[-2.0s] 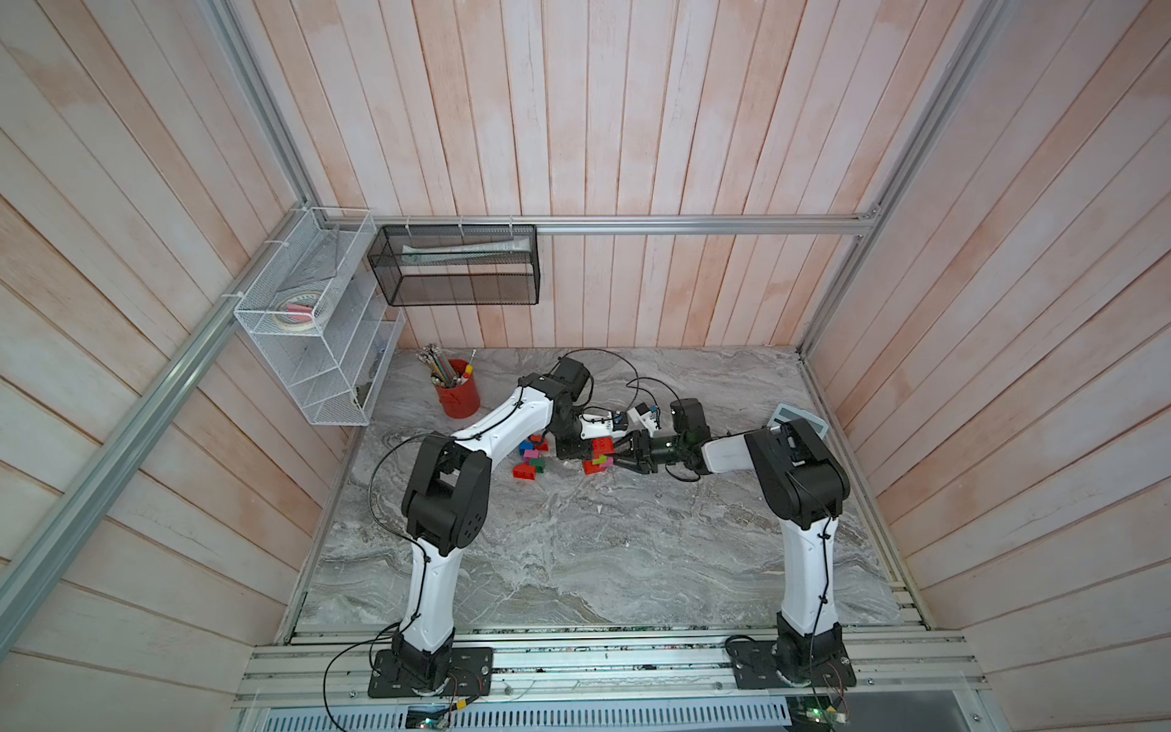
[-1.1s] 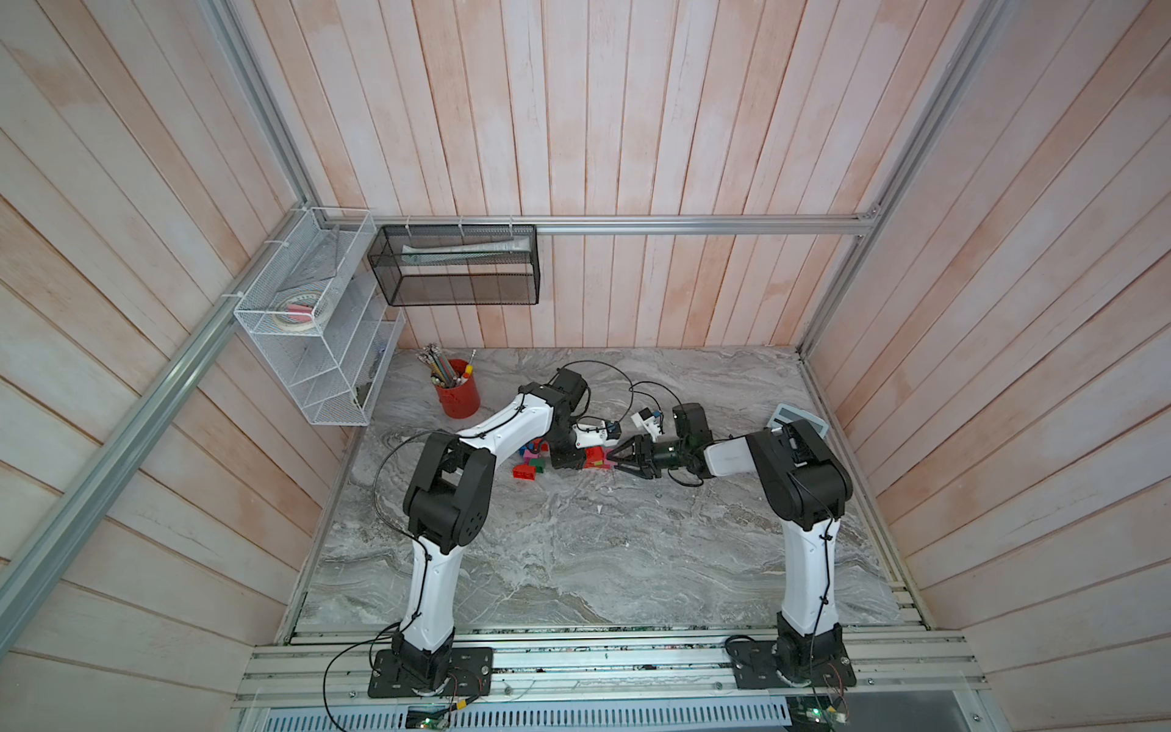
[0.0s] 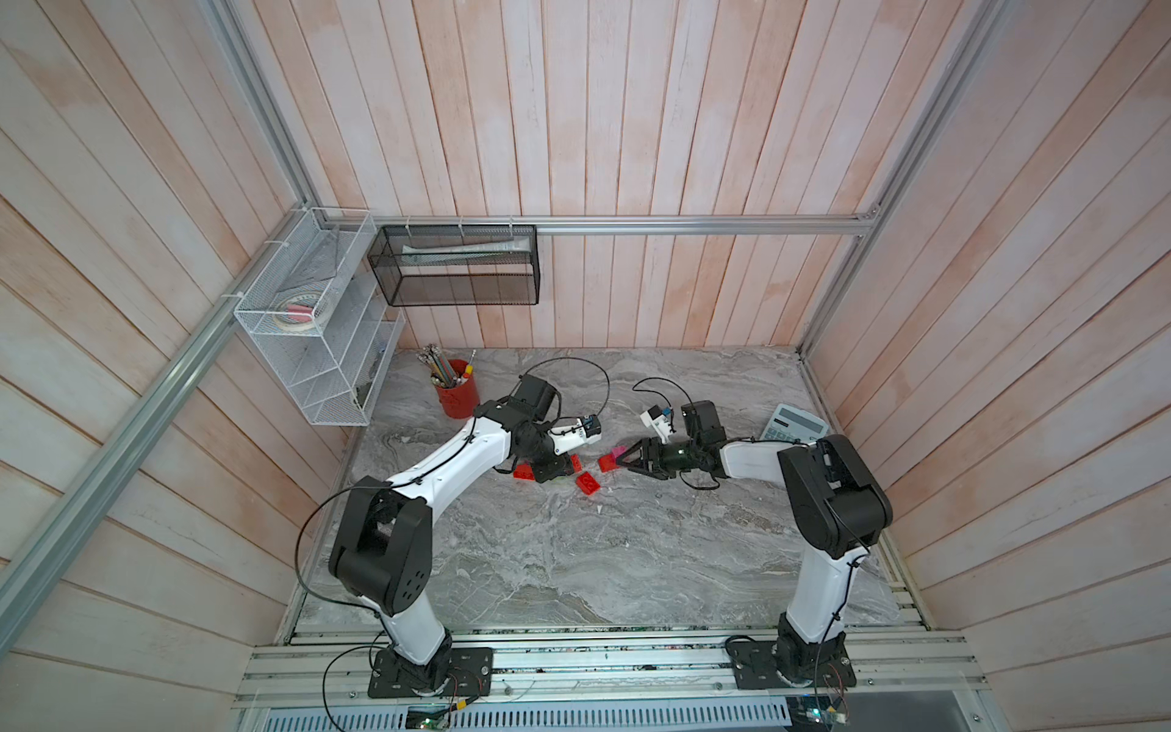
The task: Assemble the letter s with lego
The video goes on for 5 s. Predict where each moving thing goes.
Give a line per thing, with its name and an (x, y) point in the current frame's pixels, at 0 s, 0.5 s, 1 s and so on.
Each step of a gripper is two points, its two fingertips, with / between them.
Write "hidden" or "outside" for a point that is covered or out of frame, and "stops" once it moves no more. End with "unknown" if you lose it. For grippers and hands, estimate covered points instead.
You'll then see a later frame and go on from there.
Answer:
red square lego brick: (571, 465) (568, 520) (558, 548) stops
robot's left gripper: (566, 460)/(571, 472) (557, 532)/(563, 544) (546, 552)/(553, 565) (549, 538)/(562, 566) (532, 489)/(560, 527) (523, 483)/(554, 513) (518, 480)/(549, 509) (535, 464)/(552, 508) (577, 484)/(575, 526) (585, 482)/(581, 506) (584, 488)/(581, 502)
robot's right gripper: (616, 461)/(627, 468) (609, 474)/(623, 475) (599, 482)/(614, 480) (593, 486)/(609, 482) (578, 494)/(597, 487) (568, 494)/(588, 485) (575, 491)/(587, 485) (592, 483)/(600, 476) (589, 498)/(592, 490) (582, 501)/(584, 493) (582, 503)/(583, 495)

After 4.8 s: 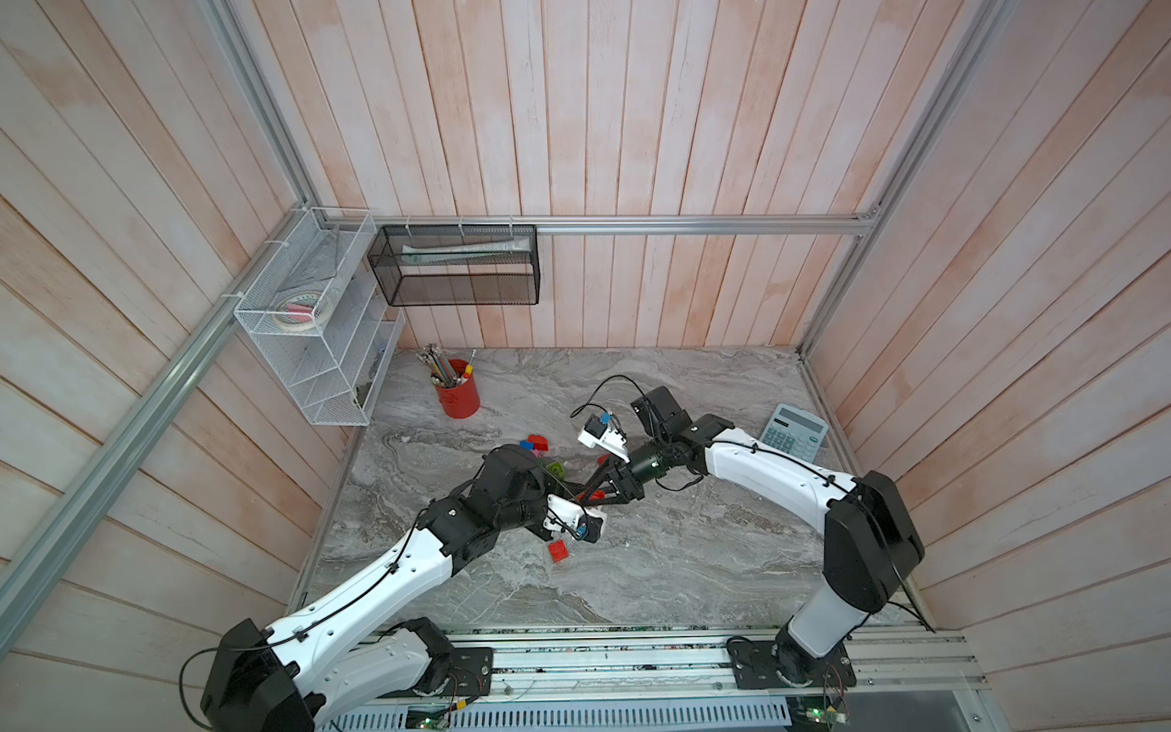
red square lego brick: (597, 496) (595, 502) (594, 509) (594, 514) (593, 508) (593, 508) (592, 509) (590, 524) (589, 549) (577, 542) (573, 540)
robot's left gripper: (584, 488)/(582, 501) (582, 491)/(581, 504) (588, 516)/(591, 528) (585, 518)/(589, 525) (585, 515)/(589, 521) (584, 513)/(588, 519) (580, 507)/(588, 518) (557, 477)/(578, 501) (517, 471)/(547, 488) (501, 469)/(534, 479) (498, 467)/(531, 476)
robot's right gripper: (582, 502)/(583, 494) (583, 504)/(585, 491) (614, 497)/(620, 477) (620, 525)/(628, 491) (604, 530)/(605, 494) (590, 522)/(589, 495) (588, 519)/(586, 500) (592, 535)/(591, 516) (594, 559)/(591, 542) (578, 552)/(574, 536) (575, 552)/(569, 537)

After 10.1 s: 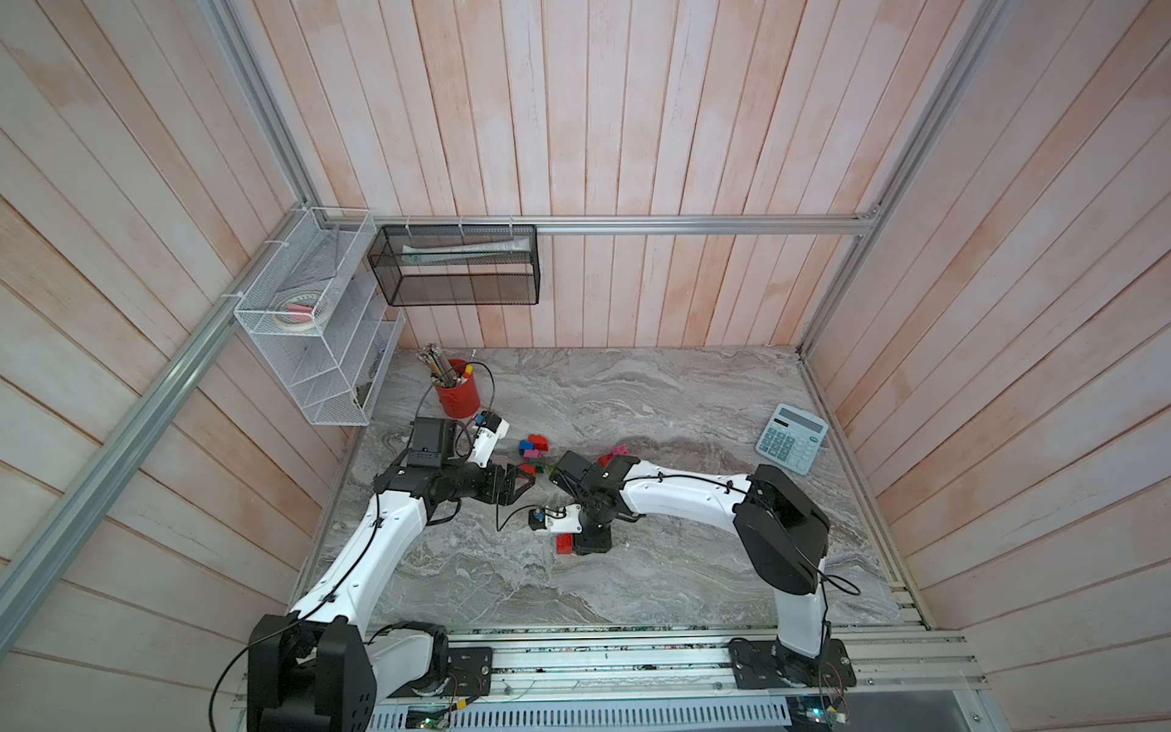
lime green lego brick: (554, 470) hidden hidden hidden hidden hidden (587, 438) (608, 439) (609, 432) stops
robot's left gripper: (504, 473)/(533, 481) (513, 464)/(541, 474) (544, 461)/(568, 478) (557, 450)/(575, 469) (553, 463)/(567, 480) (557, 467)/(566, 477) (589, 426)/(598, 431) (605, 433)/(610, 432) stops
robot's right gripper: (580, 554)/(579, 531) (588, 523)/(592, 490) (626, 496)/(640, 466) (640, 492)/(656, 463) (645, 491)/(662, 462) (644, 488)/(662, 460) (642, 473)/(659, 443) (620, 460)/(631, 422) (607, 449)/(613, 420) (604, 441)/(608, 420) (603, 438)/(607, 419)

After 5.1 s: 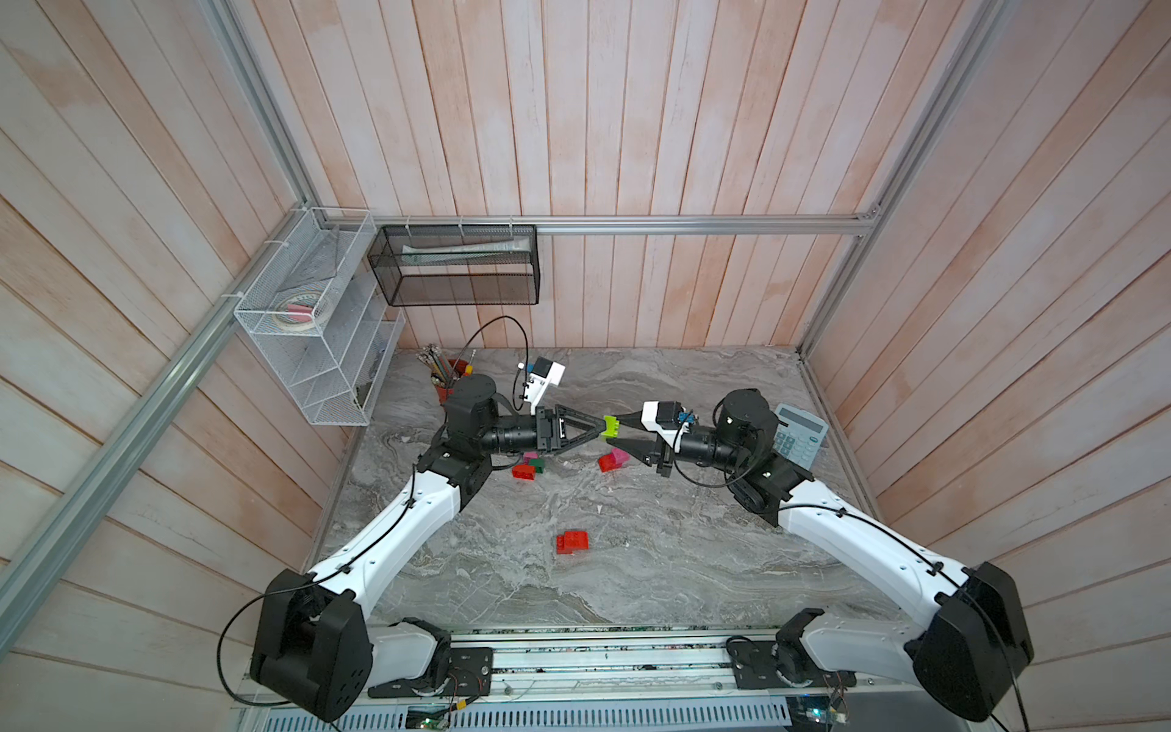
lime green lego brick: (611, 426) (617, 437) (617, 445) (615, 452) (613, 454) (610, 456) (606, 468) (624, 505) stops
robot's left gripper: (597, 430)/(604, 425) (564, 420)/(585, 422) (542, 442)/(567, 447) (538, 458)/(562, 464) (538, 461)/(562, 467) (538, 461)/(562, 467) (534, 464)/(559, 472) (523, 469)/(550, 480) (520, 473)/(547, 485) (531, 470)/(554, 488) (591, 481)/(604, 510)
robot's right gripper: (608, 439)/(612, 420) (619, 445)/(621, 429) (619, 457)/(618, 442) (620, 462)/(617, 448) (620, 458)/(617, 444) (617, 459)/(614, 446) (612, 476)/(609, 462) (630, 513)/(628, 499) (626, 517)/(624, 500) (640, 501)/(642, 474) (660, 489)/(673, 467)

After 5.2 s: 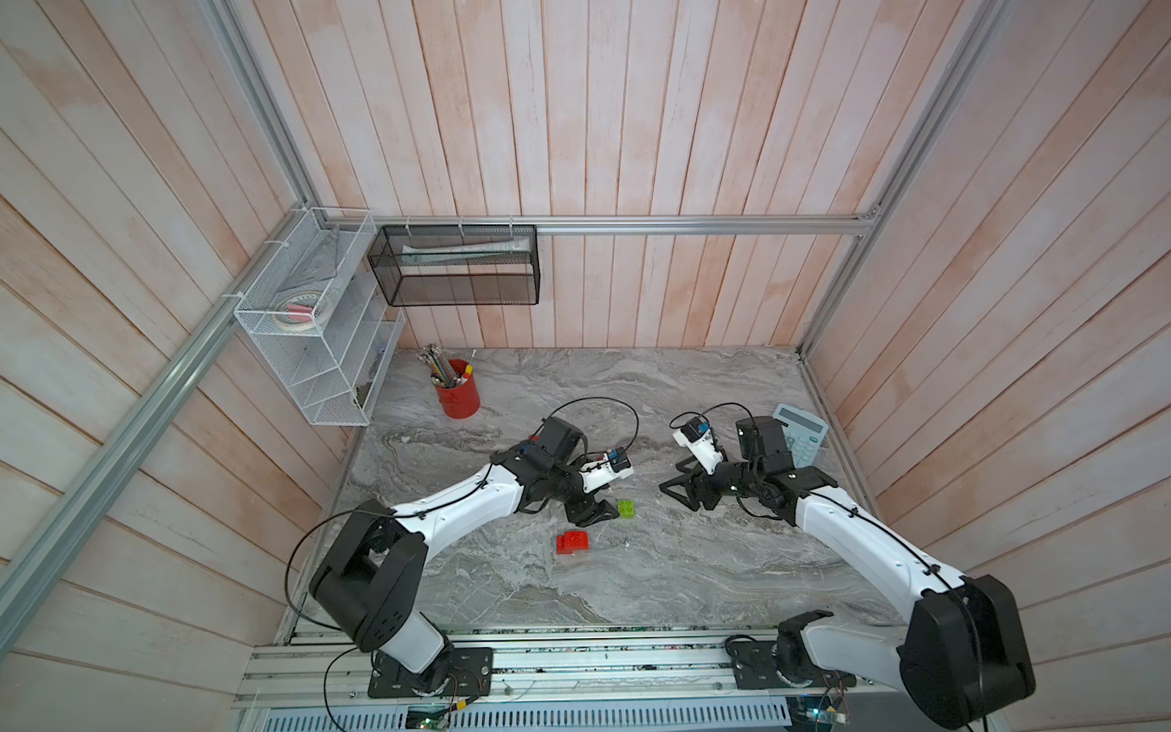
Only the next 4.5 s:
robot's left gripper: (608, 487)/(617, 515) (629, 494)/(633, 516) (628, 497)/(631, 517) (627, 500)/(629, 514) (620, 477)/(624, 490) (618, 436)/(623, 448) (613, 446)/(618, 458) stops

